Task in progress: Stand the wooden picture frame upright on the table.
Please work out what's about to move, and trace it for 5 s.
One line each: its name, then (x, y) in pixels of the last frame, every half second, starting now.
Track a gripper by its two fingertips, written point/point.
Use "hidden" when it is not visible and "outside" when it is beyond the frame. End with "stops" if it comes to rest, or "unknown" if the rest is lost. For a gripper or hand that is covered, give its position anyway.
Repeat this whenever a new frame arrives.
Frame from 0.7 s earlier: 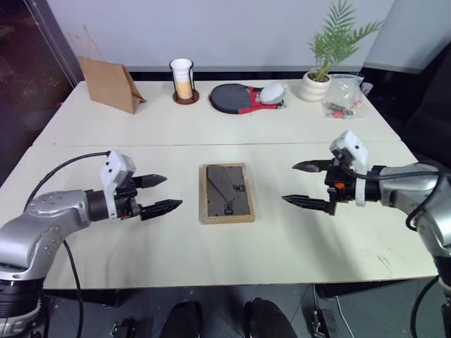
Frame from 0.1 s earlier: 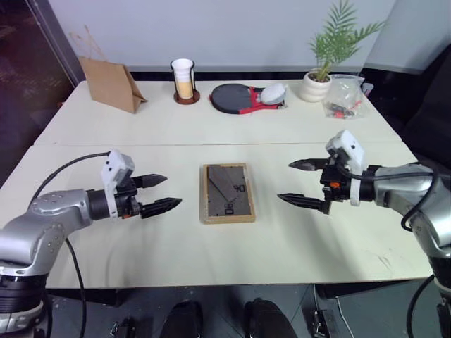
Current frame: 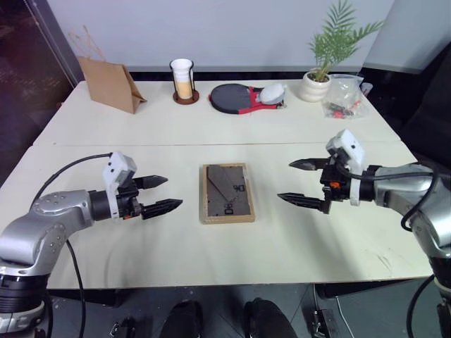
wooden picture frame: (228, 193) (228, 193) (228, 193) (225, 198) (223, 202) (222, 204) (220, 205) (214, 205) (216, 199) (220, 194) (221, 193)
left gripper: (168, 180)/(183, 201) (167, 174)/(181, 191) (183, 186)/(189, 193) (196, 205)/(198, 207) (200, 212)/(199, 215) (204, 214)/(199, 217) (210, 211)/(205, 215) (213, 214)/(209, 218) (214, 213)/(210, 218) (218, 209)/(214, 215) (220, 208)/(215, 213)
right gripper: (288, 165)/(277, 195) (286, 163)/(274, 186) (270, 175)/(265, 185) (252, 192)/(253, 195) (249, 200)/(249, 202) (251, 203)/(252, 206) (245, 209)/(246, 212) (239, 213)/(240, 215) (243, 169)/(242, 174) (227, 154)/(217, 173) (215, 154)/(205, 177)

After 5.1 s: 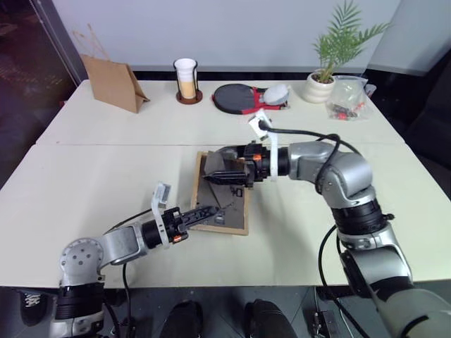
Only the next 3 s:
wooden picture frame: (221, 193) (221, 188) (218, 185) (215, 183) (215, 179) (216, 176) (226, 166)
left gripper: (220, 208)/(216, 213) (220, 204)/(216, 209) (216, 202)/(213, 207) (213, 199)/(210, 204) (213, 195)/(209, 200) (200, 200)/(195, 203) (167, 186)/(178, 203)
right gripper: (214, 154)/(203, 177) (227, 149)/(216, 179) (257, 139)/(248, 172) (256, 139)/(253, 171) (223, 154)/(227, 171) (224, 159)/(227, 170) (229, 174)/(228, 182)

